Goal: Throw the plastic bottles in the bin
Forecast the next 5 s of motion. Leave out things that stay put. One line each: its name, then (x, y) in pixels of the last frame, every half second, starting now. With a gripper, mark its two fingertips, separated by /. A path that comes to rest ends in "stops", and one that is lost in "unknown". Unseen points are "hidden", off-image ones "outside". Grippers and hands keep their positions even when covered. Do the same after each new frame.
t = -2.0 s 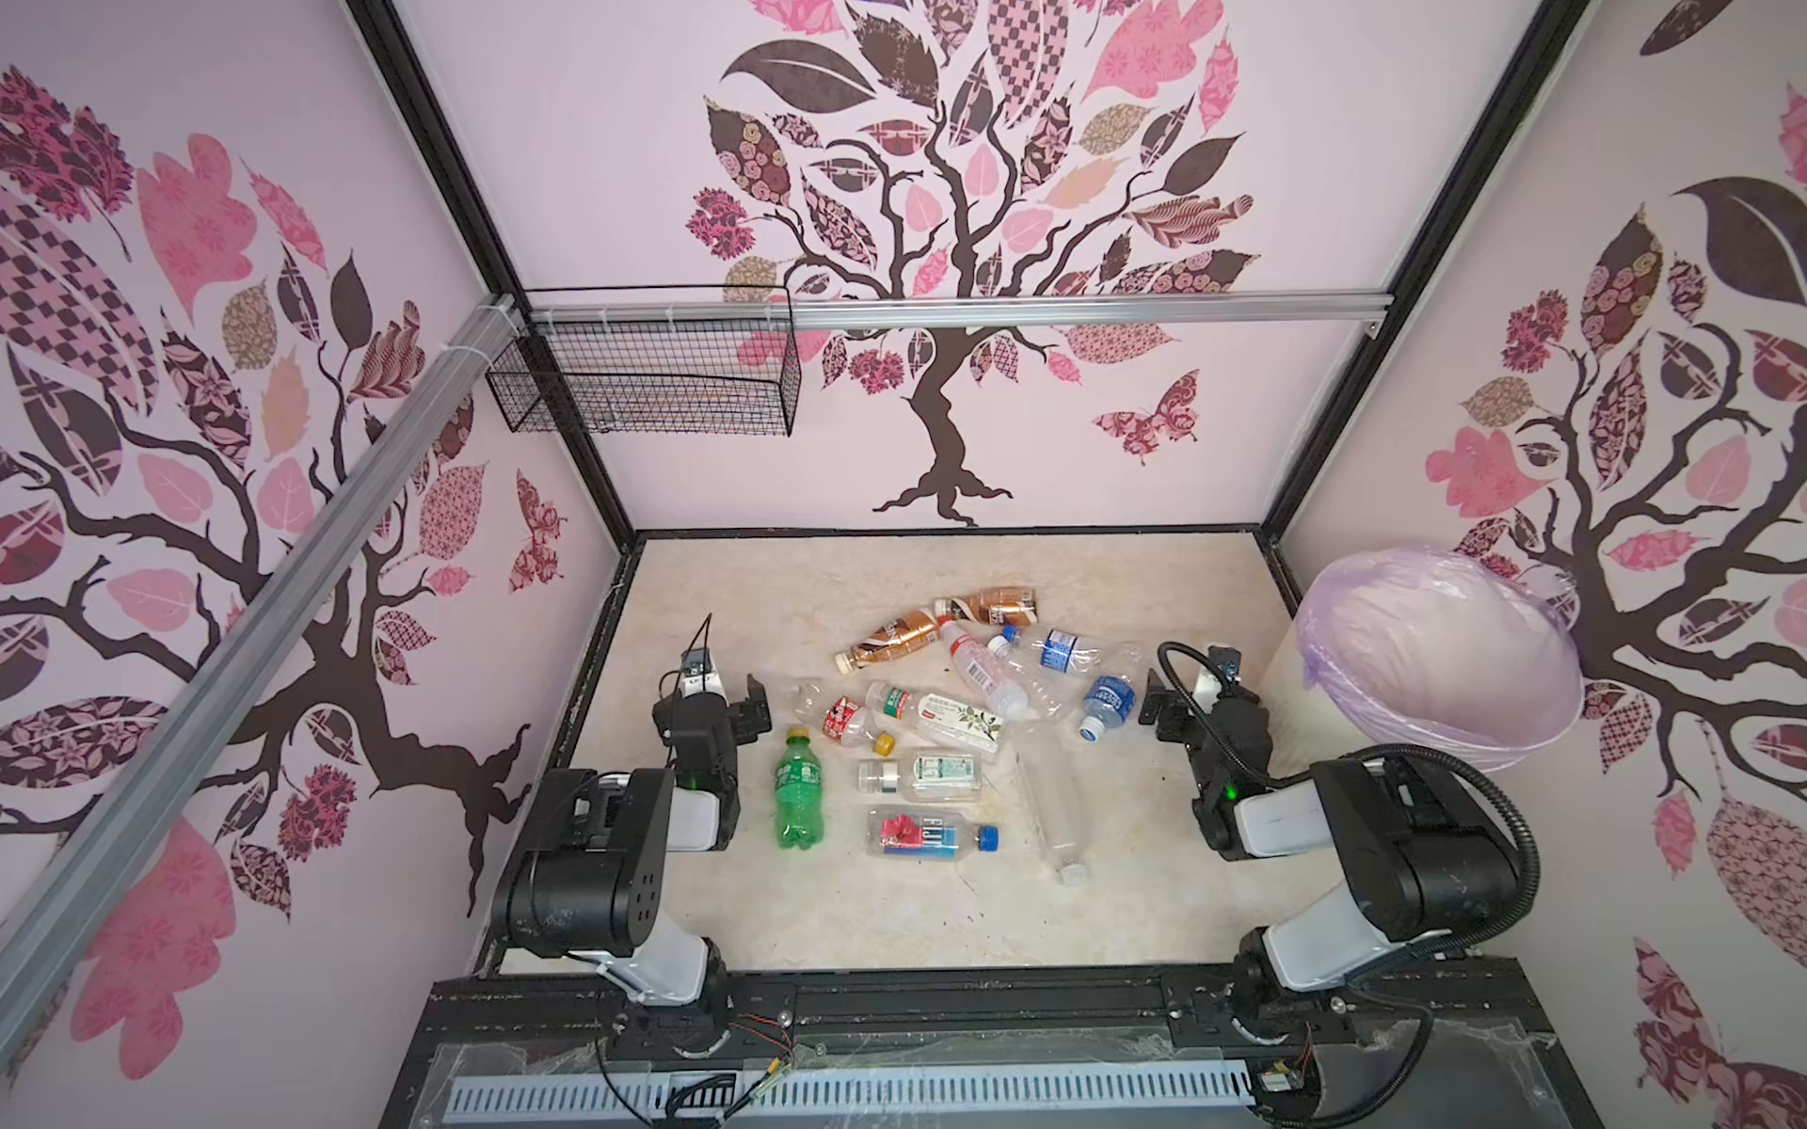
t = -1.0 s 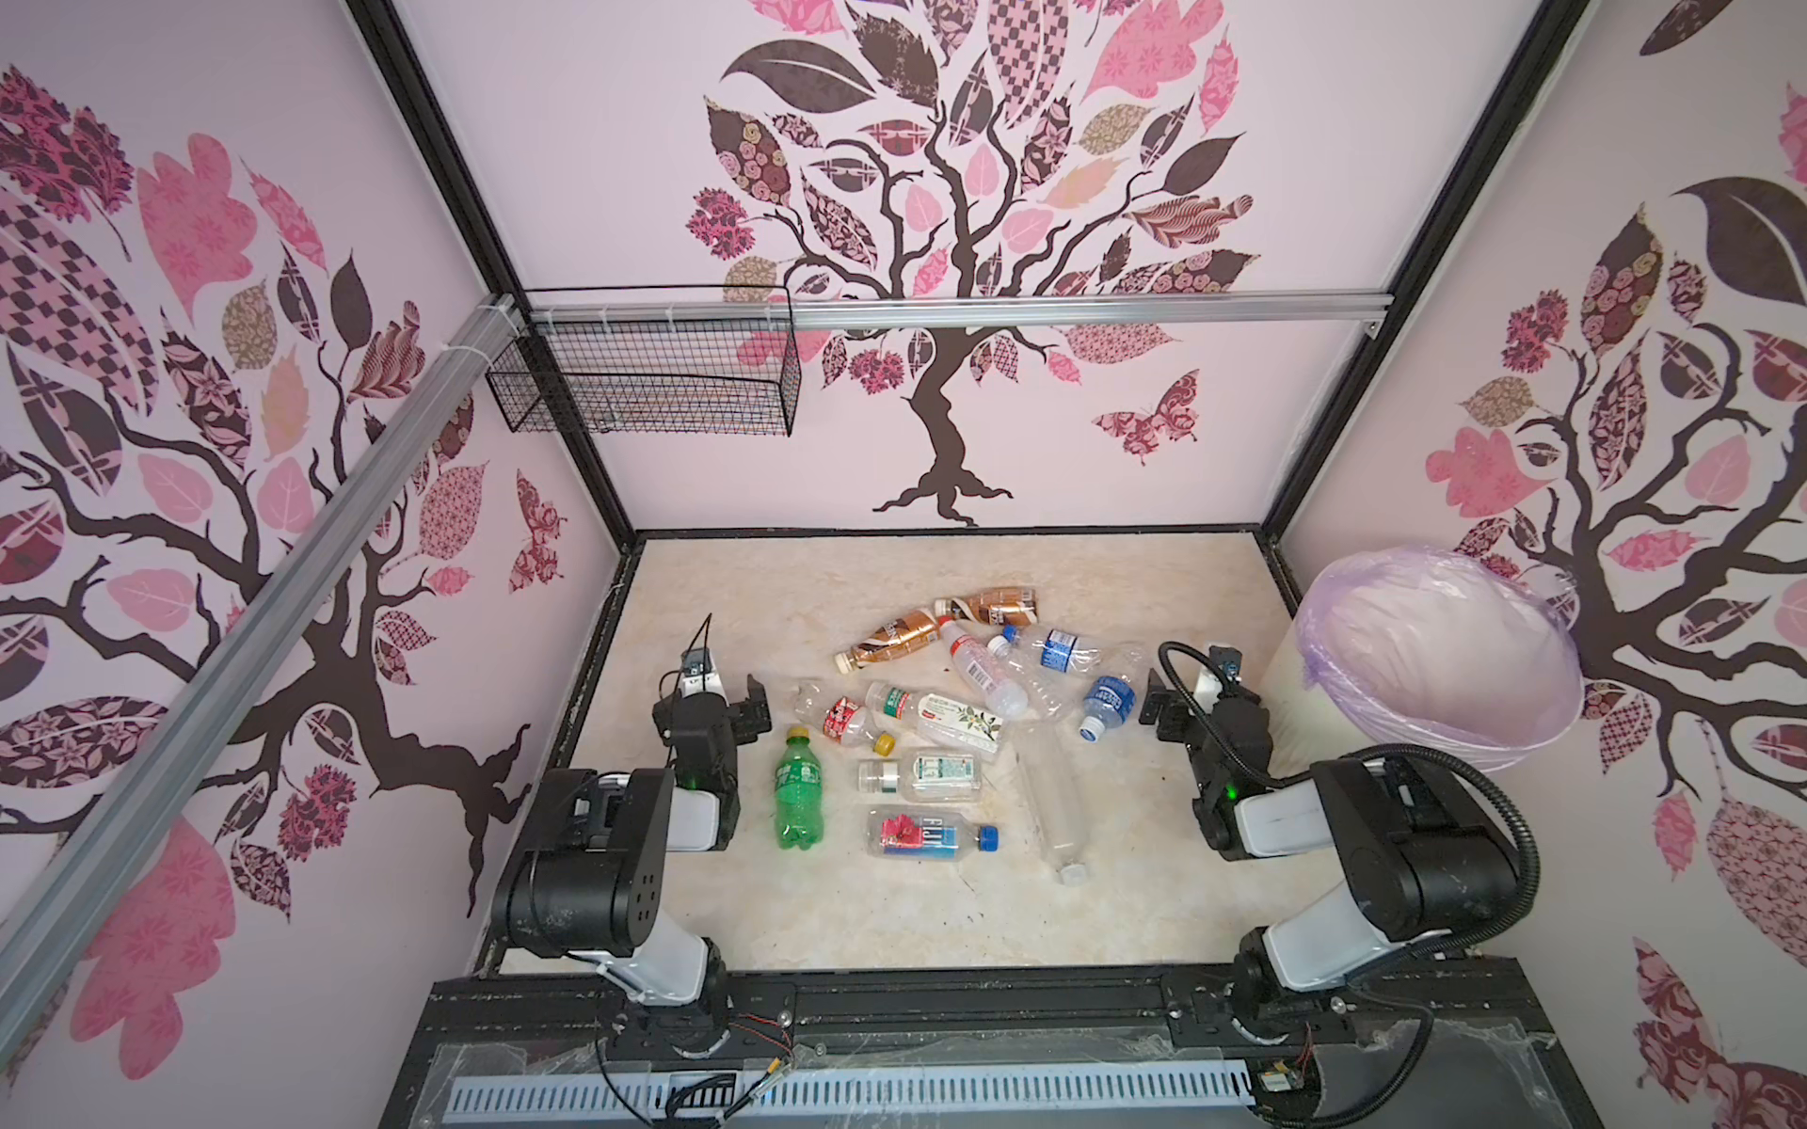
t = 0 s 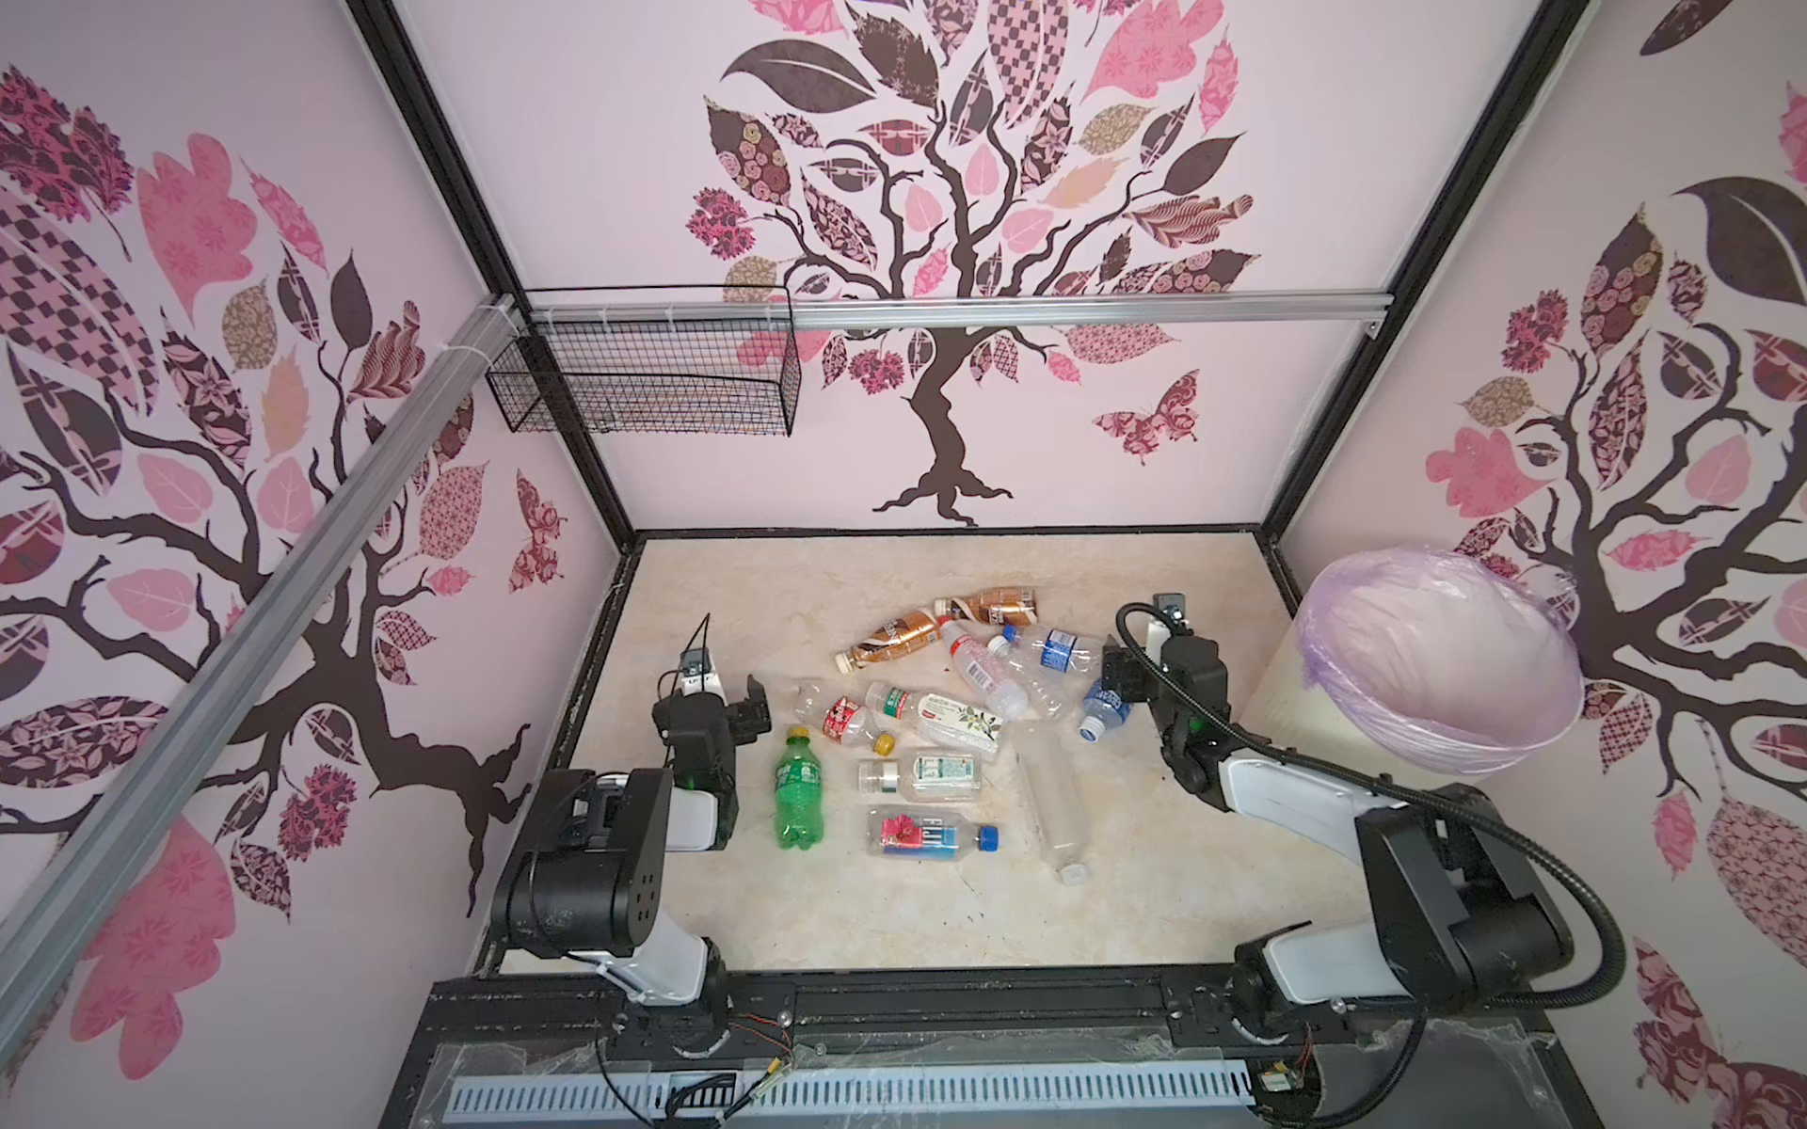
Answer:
cream bin with purple liner: (1398, 694) (1398, 694) (1398, 694) (1398, 694) (1398, 694) (1397, 695) (1393, 696) (1389, 697) (1366, 675) (1338, 646) (1299, 590)
robot's left gripper: (681, 692)/(749, 679) (649, 671)/(720, 647) (673, 648)/(749, 623) (801, 584)/(886, 593) (913, 578)/(996, 608) (924, 586)/(1004, 620) (942, 597)/(1017, 634) (944, 598)/(1018, 635) (920, 588)/(996, 615) (913, 585)/(988, 610) (905, 581)/(980, 606)
robot's right gripper: (1109, 640)/(1180, 637) (1100, 580)/(1170, 584) (1112, 504)/(1184, 513) (1185, 464)/(1268, 479) (1265, 518)/(1367, 534) (1243, 583)/(1320, 592) (1260, 604)/(1325, 612) (1274, 599)/(1298, 602) (1260, 587)/(1266, 588) (1240, 562)/(1245, 563) (1211, 511)/(1216, 512)

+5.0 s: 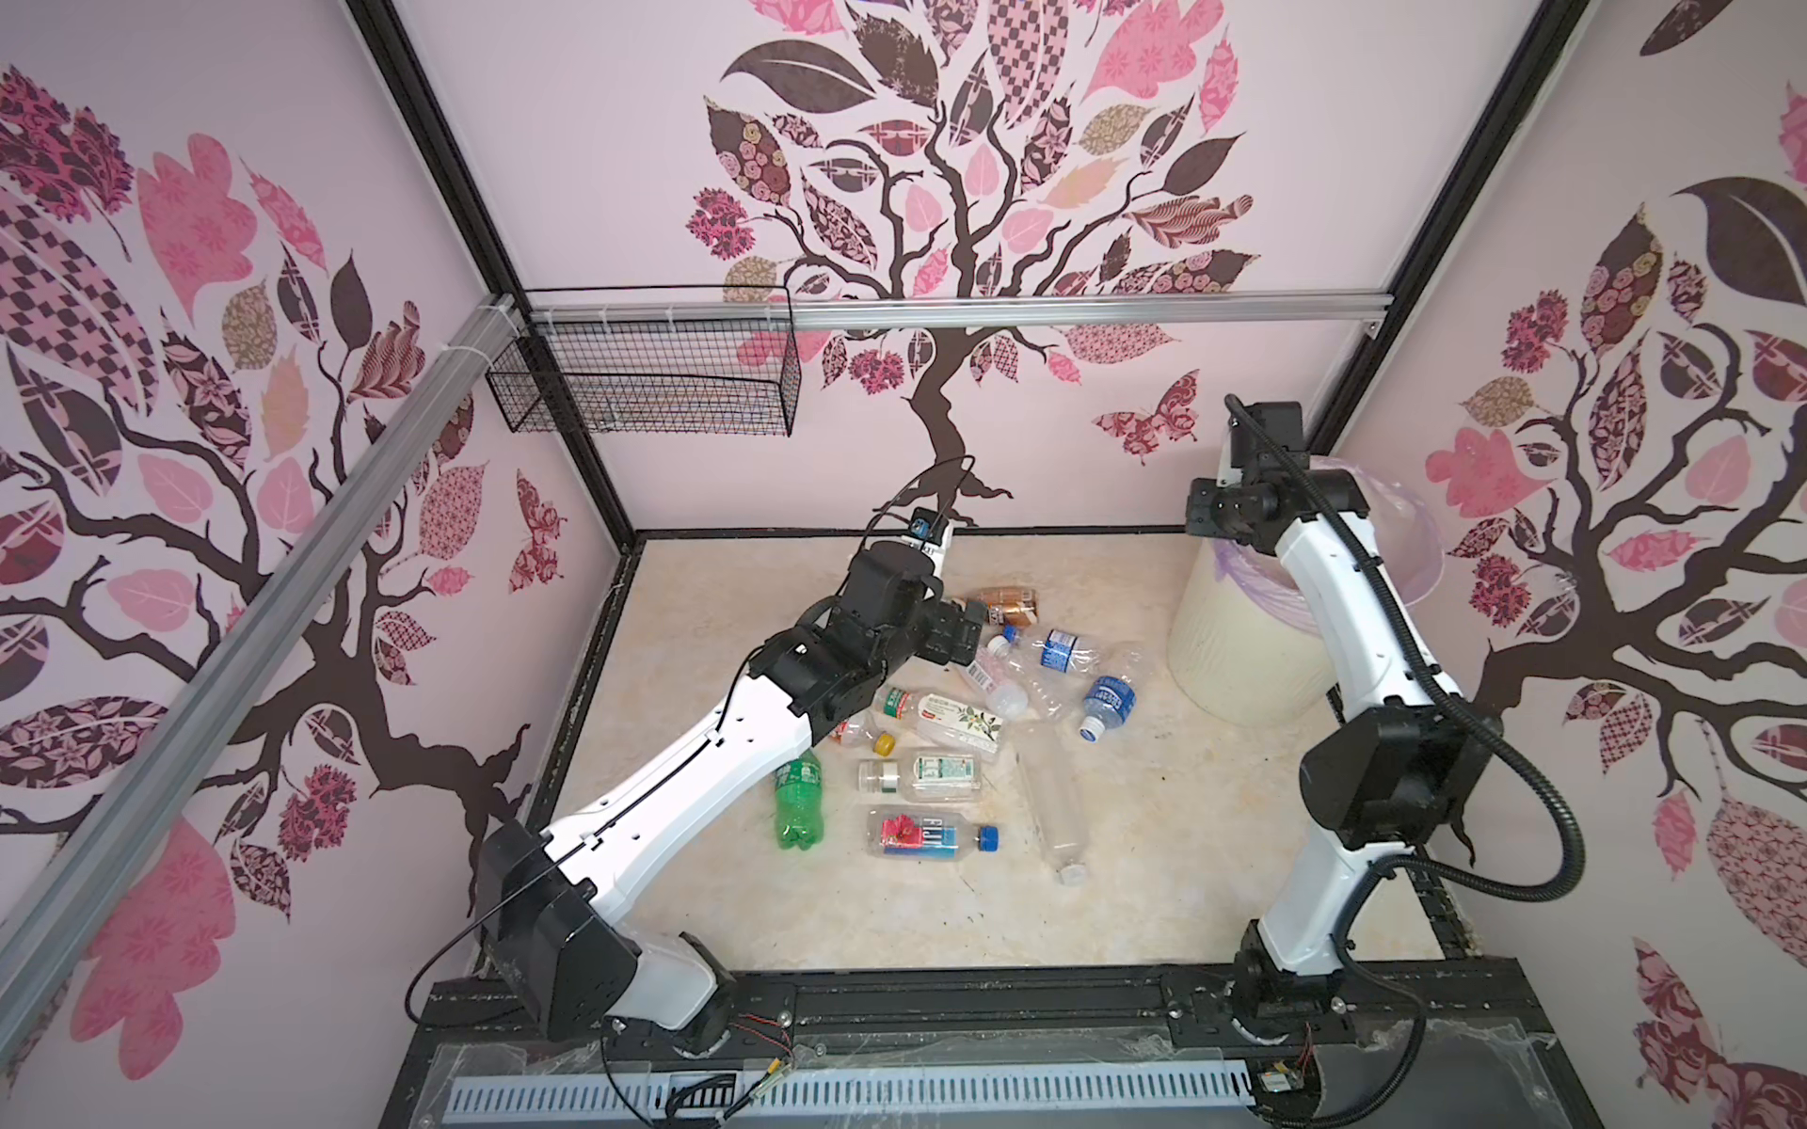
cream bin with purple liner: (1299, 590) (1231, 531) (1175, 528) stops
robot's left gripper: (905, 581)/(980, 606) (896, 580)/(970, 602) (891, 586)/(964, 608) (886, 590)/(959, 611) (874, 581)/(949, 599) (853, 580)/(932, 593) (772, 618)/(850, 607) (724, 713)/(796, 685) (742, 772)/(810, 742) (752, 791)/(815, 758) (769, 800)/(821, 775)
robot's right gripper: (1211, 511)/(1216, 512) (1149, 467)/(1154, 467) (1089, 477)/(1093, 477) (1070, 475)/(1093, 473) (1053, 469)/(1119, 463) (1090, 434)/(1165, 436) (1072, 454)/(1141, 457) (937, 606)/(1006, 574) (932, 732)/(995, 693) (953, 737)/(1019, 704) (954, 744)/(1020, 713)

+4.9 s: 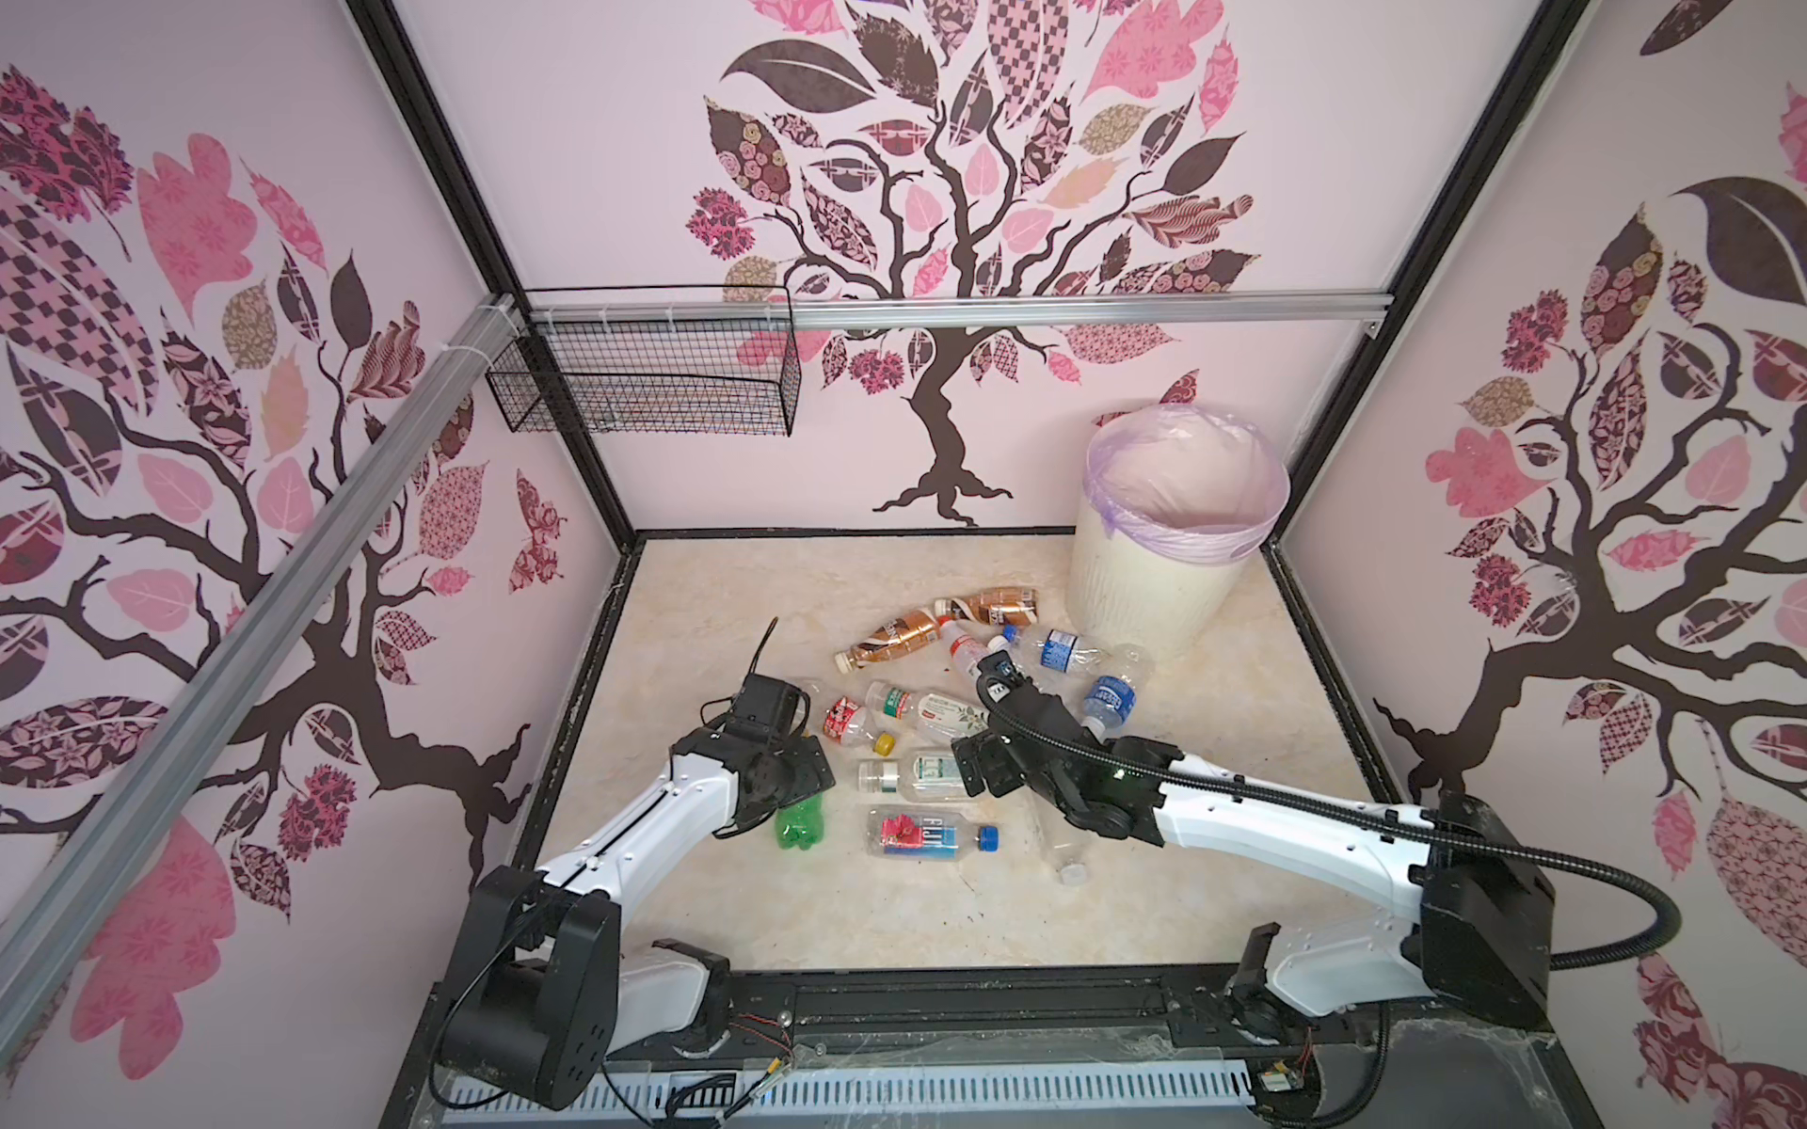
green plastic bottle: (799, 793) (802, 790) (804, 782) (805, 775) (808, 771) (823, 746) (838, 721) (861, 686) (877, 683) (892, 680) (890, 676)
robot's left gripper: (766, 801)/(823, 774) (782, 793)/(817, 777) (789, 784)/(820, 770) (789, 779)/(824, 763) (792, 774)/(824, 760) (787, 786)/(817, 773) (811, 750)/(839, 739) (848, 690)/(873, 685) (872, 676)/(894, 674) stops
robot's right gripper: (954, 745)/(1019, 713) (958, 744)/(1024, 715) (972, 730)/(1042, 706) (972, 731)/(1041, 707) (966, 739)/(1035, 714) (961, 743)/(1027, 718) (966, 699)/(1034, 687) (929, 608)/(993, 606) (899, 608)/(949, 608) (887, 611)/(925, 611) (877, 607)/(895, 608)

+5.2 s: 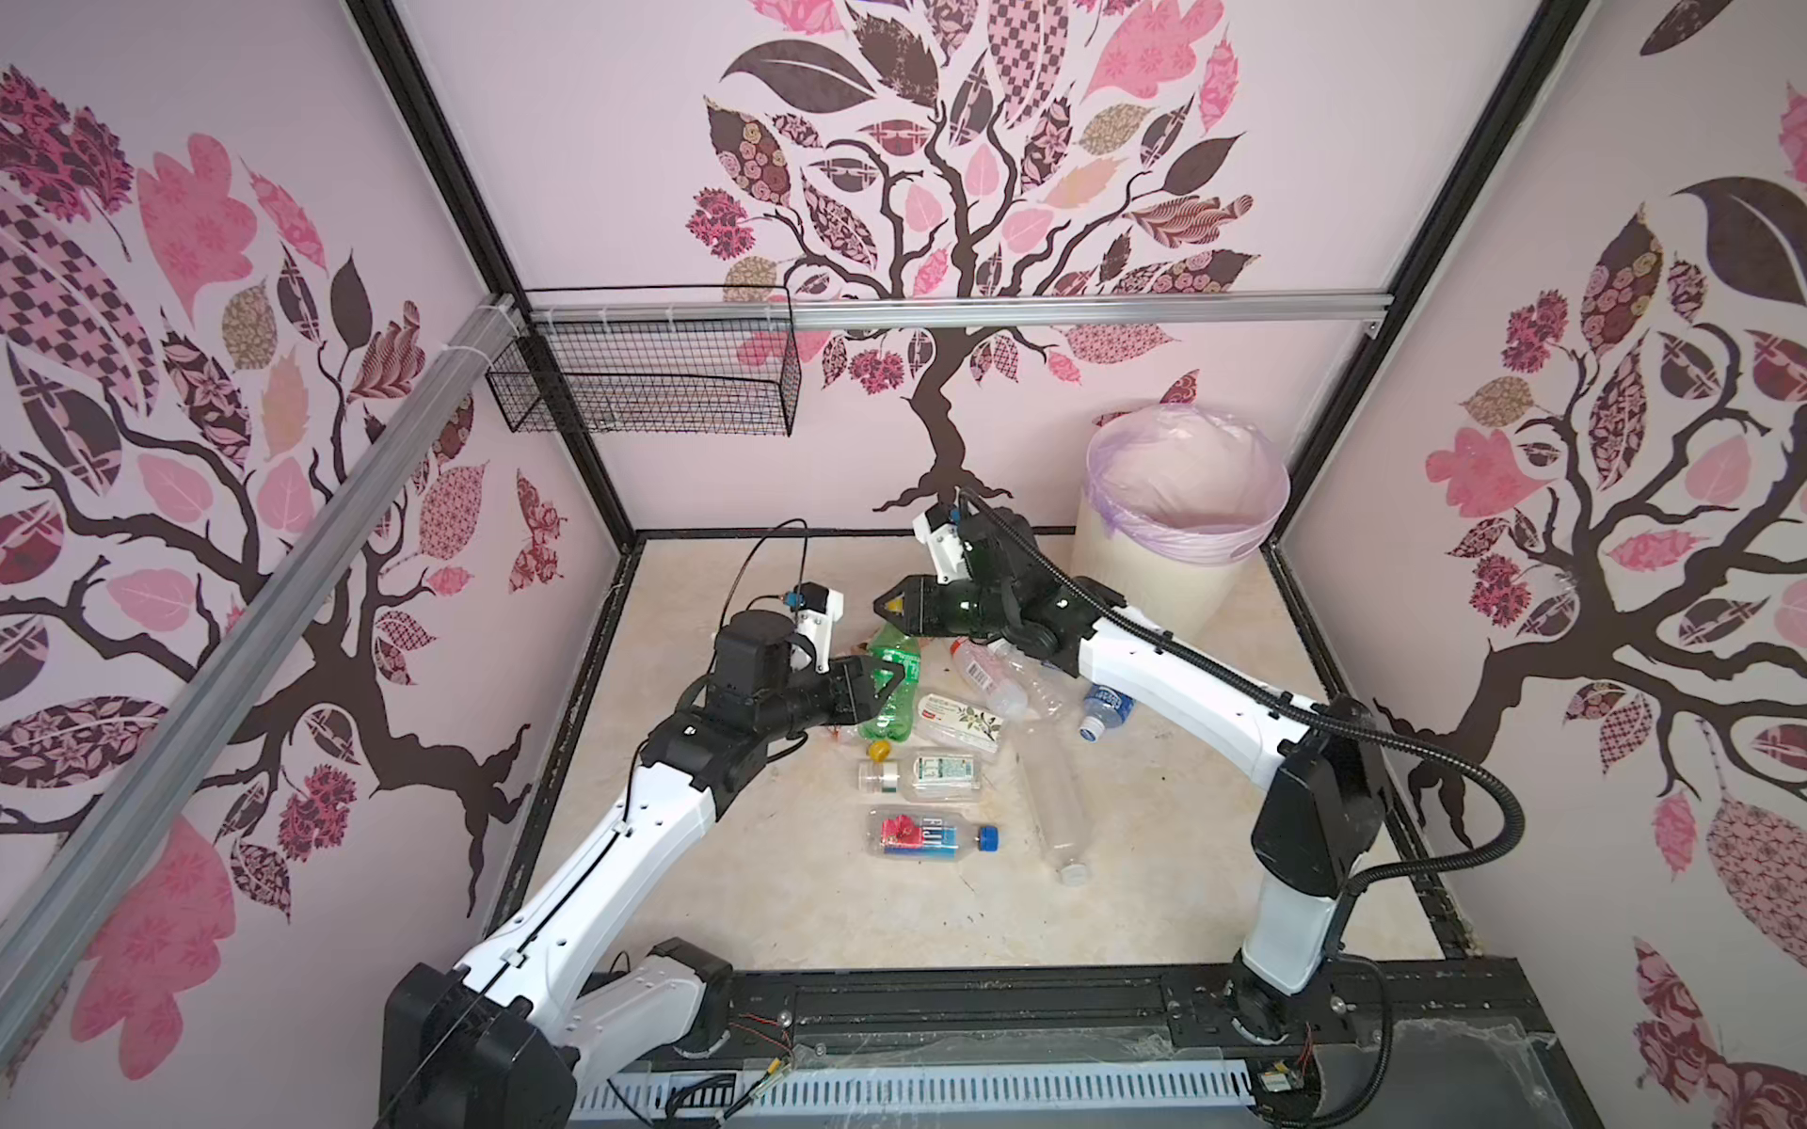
green plastic bottle: (889, 675) (925, 592) (1054, 447) (1186, 373) hidden hidden hidden hidden hidden hidden hidden
robot's left gripper: (876, 675)/(902, 673) (846, 649)/(906, 636) (861, 559)/(922, 544) (872, 561)/(931, 546) (876, 563)/(934, 547) (868, 576)/(928, 558) (800, 646)/(860, 611) (793, 711)/(848, 665) (803, 740)/(850, 695) (805, 737)/(840, 703) (791, 718)/(818, 691)
robot's right gripper: (878, 604)/(896, 606) (917, 535)/(935, 538) (1044, 351)/(1072, 351) (1365, 253)/(1403, 264) (1244, 368)/(1301, 385) (1219, 344)/(1298, 371) (1029, 457)/(1104, 452) (955, 617)/(1020, 594) (972, 640)/(1037, 620) (964, 646)/(1027, 626) (938, 662)/(998, 641)

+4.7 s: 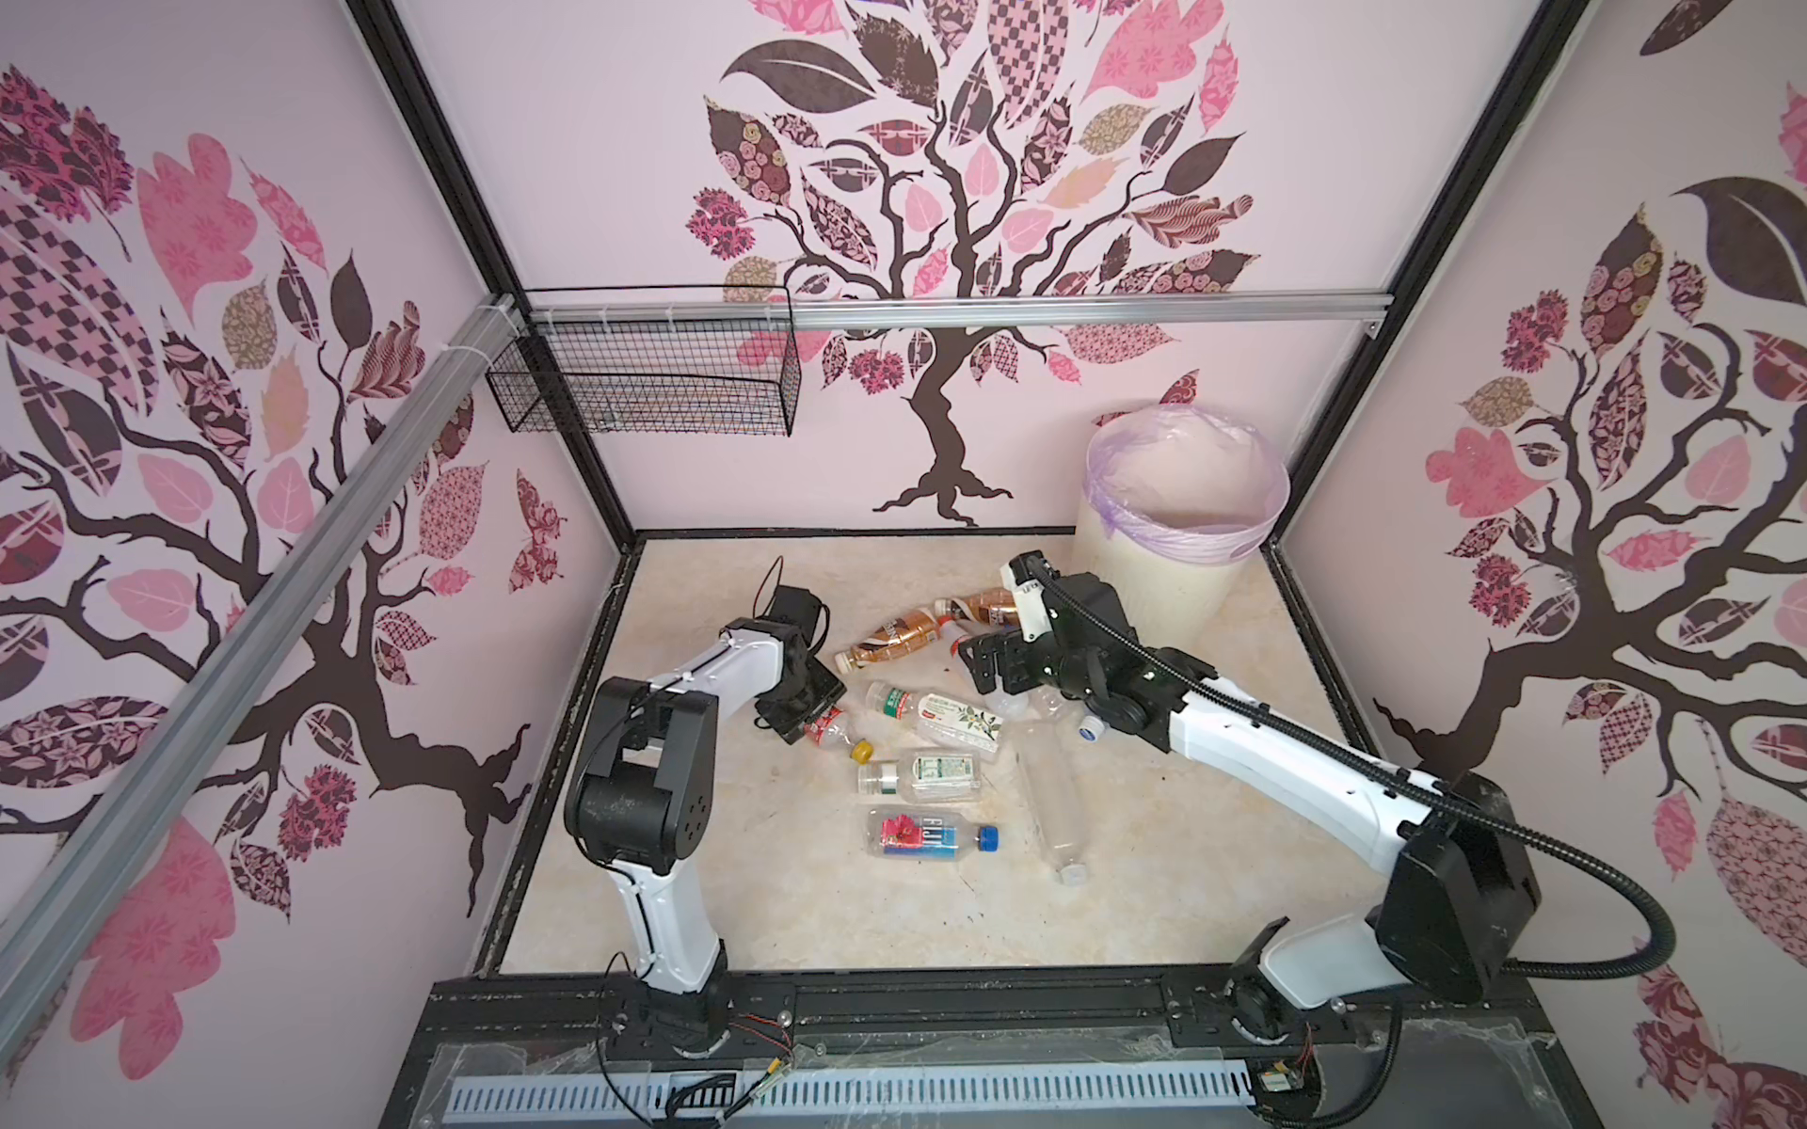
red-label bottle with yellow cap: (819, 717) (822, 686) (875, 641) (883, 633) (887, 631) (888, 635) (889, 638) (889, 638) (889, 638) (896, 633) (914, 620)
robot's left gripper: (799, 731)/(829, 701) (802, 694)/(828, 667) (860, 638)/(887, 615) (867, 620)/(892, 598) (876, 622)/(900, 599) (877, 623)/(900, 600) (876, 633)/(899, 610) stops
robot's right gripper: (959, 649)/(1020, 630) (921, 672)/(979, 649) (906, 675)/(955, 659) (906, 678)/(935, 670) stops

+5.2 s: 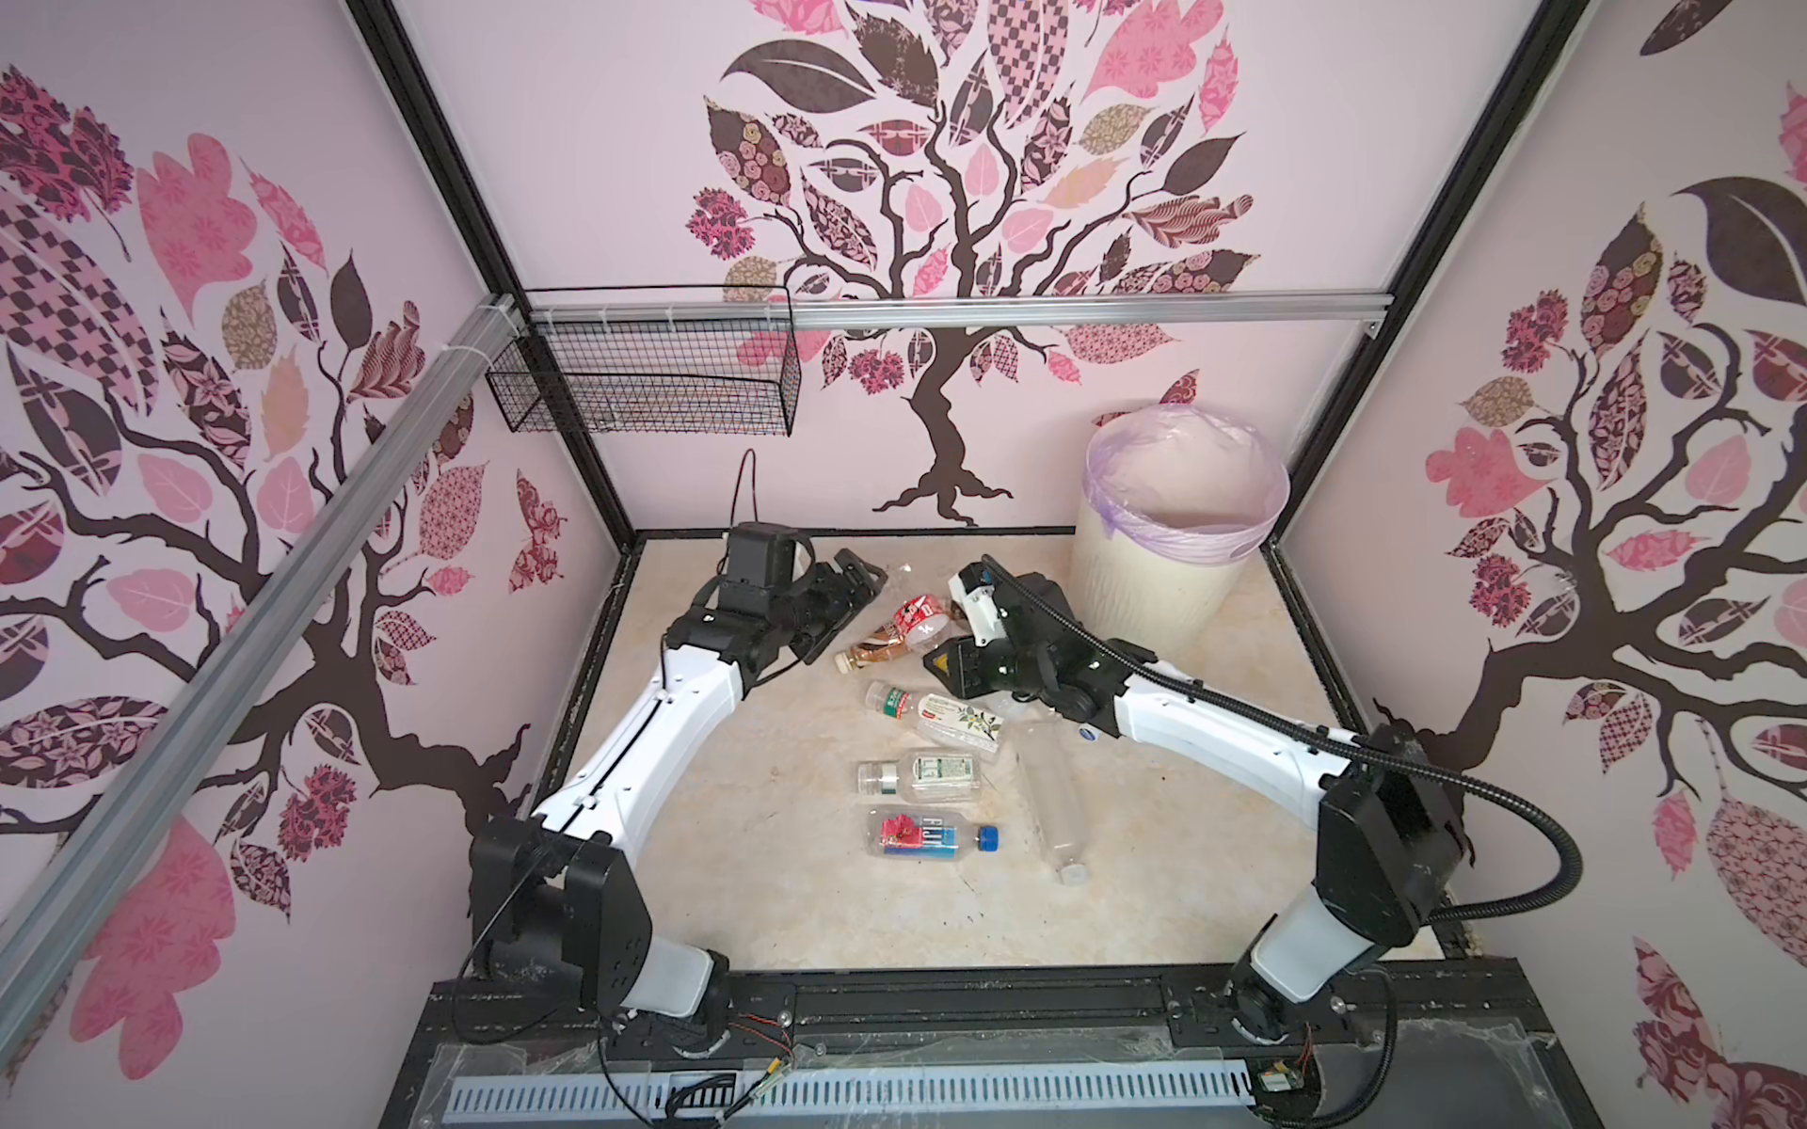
red-label bottle with yellow cap: (920, 615) (1021, 574) (1122, 533) (1203, 500) hidden hidden hidden hidden hidden hidden hidden
robot's left gripper: (839, 622)/(883, 576) (872, 577)/(922, 539) (906, 567)/(959, 537) (902, 581)/(956, 552) (886, 617)/(943, 585) (839, 645)/(900, 619) (836, 620)/(897, 620) (854, 617)/(911, 631) (858, 628)/(910, 643) (852, 634)/(895, 645) (849, 654)/(881, 661)
robot's right gripper: (928, 659)/(945, 655) (1121, 431)/(1145, 433) (1214, 378)/(1246, 382) (1192, 401)/(1263, 412) (1134, 429)/(1214, 439) (992, 557)/(1059, 552) (976, 609)/(1035, 607) (974, 618)/(1032, 616) (974, 625)/(1032, 623) stops

